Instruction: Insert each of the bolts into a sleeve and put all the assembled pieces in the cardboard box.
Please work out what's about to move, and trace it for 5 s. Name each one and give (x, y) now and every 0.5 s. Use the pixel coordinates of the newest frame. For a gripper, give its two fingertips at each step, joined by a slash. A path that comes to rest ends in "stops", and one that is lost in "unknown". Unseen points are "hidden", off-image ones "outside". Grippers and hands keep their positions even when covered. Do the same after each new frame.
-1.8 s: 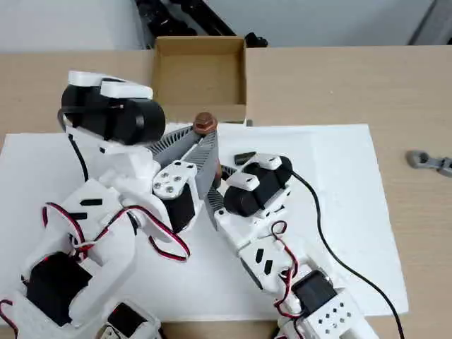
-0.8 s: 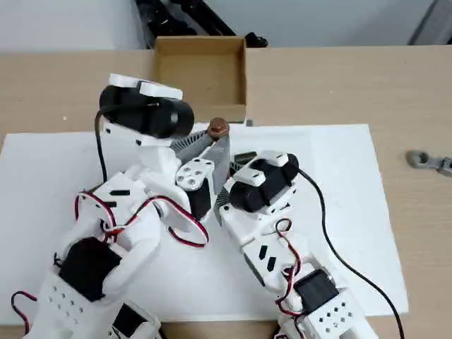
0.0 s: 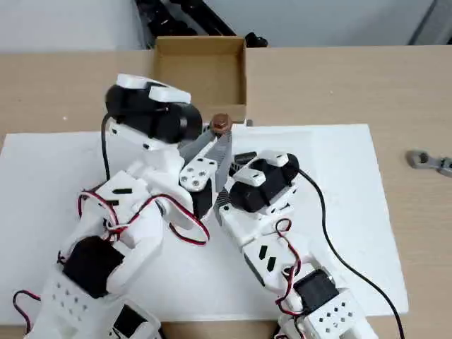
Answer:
copper-coloured bolt: (222, 145) (211, 138) (219, 143) (221, 150) (222, 171) (243, 154) (241, 101) (234, 68) (231, 76) (228, 85) (226, 89)
black sleeve: (225, 170) (223, 170) (223, 170) (224, 170) (223, 171) (243, 152) (241, 98) (236, 61) hidden hidden hidden
left gripper: (213, 128)/(230, 131) (200, 119)/(216, 123) (210, 126)/(227, 129) (212, 133)/(228, 136) (206, 143)/(234, 152) (163, 134)/(187, 138) (112, 154)/(126, 155) (83, 170)/(92, 170) (84, 168)/(96, 169) (86, 167)/(101, 167) (97, 169)/(114, 170)
right gripper: (214, 179)/(227, 163) (213, 179)/(227, 163) (214, 179)/(228, 163) (215, 179)/(228, 163) (215, 179)/(229, 164) (232, 152)/(250, 145) (229, 98)/(247, 93) (223, 67)/(241, 61) (223, 75)/(241, 69) (222, 83)/(241, 78) (233, 97)/(253, 91)

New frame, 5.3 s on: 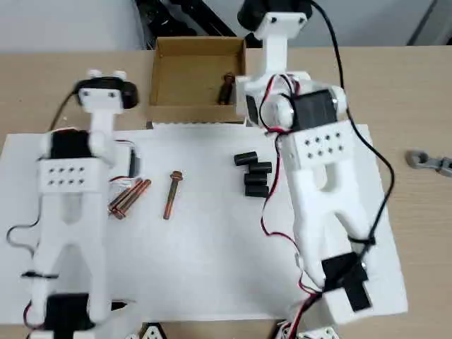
copper-coloured bolt: (172, 194) (172, 194) (172, 194) (172, 194) (171, 193) (166, 189) (152, 188) (122, 198) (113, 205) stops
black sleeve: (260, 168) (260, 168) (260, 168) (260, 168) (260, 168) (260, 168) (260, 168) (260, 168) (260, 168) (260, 175) (261, 185)
black sleeve: (256, 179) (256, 179) (256, 179) (256, 179) (256, 179) (256, 179) (256, 179) (256, 179) (256, 179) (256, 186) (255, 197)
black sleeve: (256, 191) (256, 191) (256, 191) (256, 191) (256, 191) (256, 191) (256, 191) (256, 191) (256, 191) (256, 199) (256, 210)
left gripper: (111, 172)/(129, 173) (144, 178)/(163, 180) (165, 183)/(183, 184) (168, 183)/(181, 185) (168, 181)/(178, 183) (163, 175)/(174, 177) (149, 173)/(160, 175) (117, 180)/(131, 182) (107, 185)/(121, 186) stops
right gripper: (249, 113)/(267, 107) (275, 144)/(293, 139) (290, 172)/(307, 168) (289, 183)/(306, 180) (287, 179)/(303, 174) (282, 165)/(297, 158) (272, 153)/(285, 143) (255, 153)/(262, 136) (252, 162)/(255, 142) (252, 171)/(253, 147) (250, 175)/(251, 149)

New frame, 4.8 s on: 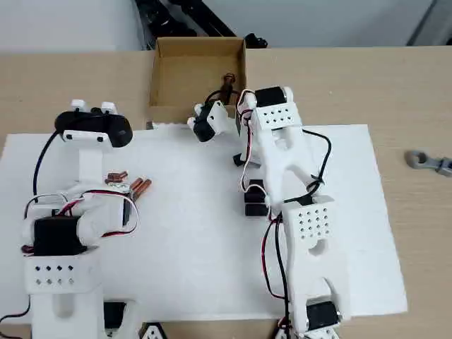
copper-coloured bolt: (113, 205) (113, 208) (114, 210) (113, 208) (113, 207) (112, 209) (112, 210) (112, 213) (112, 215) (112, 212) (112, 198)
black sleeve: (244, 158) (241, 158) (237, 160) (232, 165) (230, 169) hidden hidden hidden hidden (262, 99) (277, 138)
left gripper: (107, 185)/(121, 186) (107, 188)/(121, 190) (107, 190)/(121, 191) (107, 188)/(121, 189) (106, 187)/(120, 188) (106, 189)/(120, 190) (106, 190)/(120, 191) (106, 193)/(120, 194) (106, 194)/(120, 196) (106, 192)/(120, 193) (104, 177)/(119, 178)
right gripper: (251, 177)/(251, 149) (248, 173)/(250, 149) (244, 171)/(246, 150) (239, 170)/(242, 150) (230, 168)/(234, 148) (224, 171)/(230, 152) (225, 176)/(231, 158) (226, 177)/(232, 162) (231, 166)/(236, 152) (245, 132)/(258, 118) (265, 146)/(285, 135)

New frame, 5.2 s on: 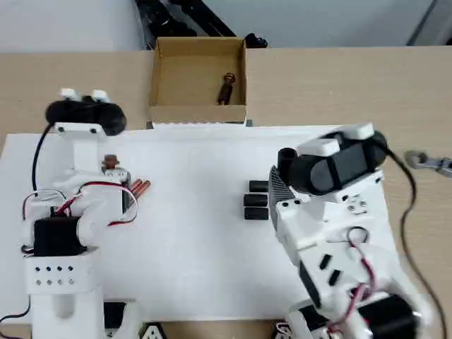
copper-coloured bolt: (112, 189) (114, 151) (184, 117) (213, 129) (214, 134) (214, 140) (214, 149) (214, 164) (219, 152) (226, 96) (223, 71)
black sleeve: (287, 164) (242, 165) (231, 170) (223, 165) (219, 171) (216, 175) (215, 176) (214, 176) (220, 151) (226, 94) (223, 68)
left gripper: (103, 169)/(118, 169) (100, 130)/(118, 129) (172, 95)/(191, 97) (203, 107)/(222, 109) (205, 112)/(224, 114) (206, 119)/(224, 121) (206, 129)/(223, 131) (198, 140)/(222, 144) (161, 137)/(188, 141) (115, 141)/(131, 140) (100, 164)/(117, 163)
right gripper: (273, 168)/(294, 158) (229, 168)/(248, 160) (220, 174)/(238, 164) (213, 176)/(230, 157) (212, 181)/(226, 160) (210, 184)/(223, 164) (208, 186)/(222, 165) (207, 186)/(222, 165) (210, 158)/(227, 142) (216, 97)/(233, 89) (214, 73)/(230, 66)

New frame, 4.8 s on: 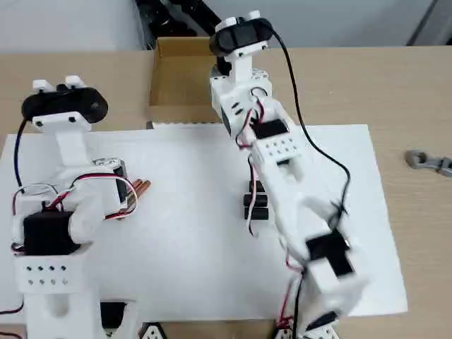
copper-coloured bolt: (224, 68) (221, 75) (200, 88) (184, 87) (168, 85) (162, 84) stops
black sleeve: (224, 65) (221, 73) (203, 82) (186, 80) (169, 79) (162, 78) stops
left gripper: (100, 164)/(117, 162) (100, 165)/(117, 164) (98, 162)/(115, 163) (100, 169)/(118, 170) (102, 175)/(120, 177) (98, 180)/(117, 182) (90, 184)/(109, 187) (82, 188)/(101, 192) (76, 188)/(90, 200) (79, 185)/(92, 200) (82, 184)/(94, 200)
right gripper: (214, 69)/(231, 62) (213, 78)/(229, 73) (214, 83)/(236, 76) (232, 104)/(253, 97) (250, 126)/(270, 118) (260, 152)/(277, 144) (265, 182)/(276, 173) (269, 211)/(276, 202) (271, 223)/(276, 214) stops

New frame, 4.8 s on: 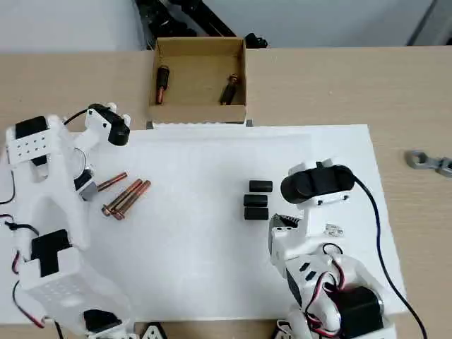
copper-coloured bolt: (104, 186) (104, 186) (104, 185) (99, 172) (106, 153) (141, 156) (172, 176) (173, 179) (174, 182) stops
left gripper: (80, 184)/(91, 200) (86, 183)/(99, 201) (92, 182)/(103, 198) (89, 171)/(96, 181) (96, 150)/(101, 161) (132, 151)/(132, 162) (165, 169)/(162, 180) (161, 174)/(169, 177) (158, 179)/(176, 173) (157, 185)/(181, 172) (162, 193)/(181, 182)
right gripper: (271, 223)/(276, 214) (273, 221)/(279, 213) (275, 220)/(280, 213) (276, 220)/(282, 212) (281, 219)/(287, 211) (285, 220)/(291, 211) (285, 223)/(291, 215) (283, 223)/(289, 215) (281, 223)/(287, 215) (279, 222)/(285, 214) (277, 215)/(283, 208)

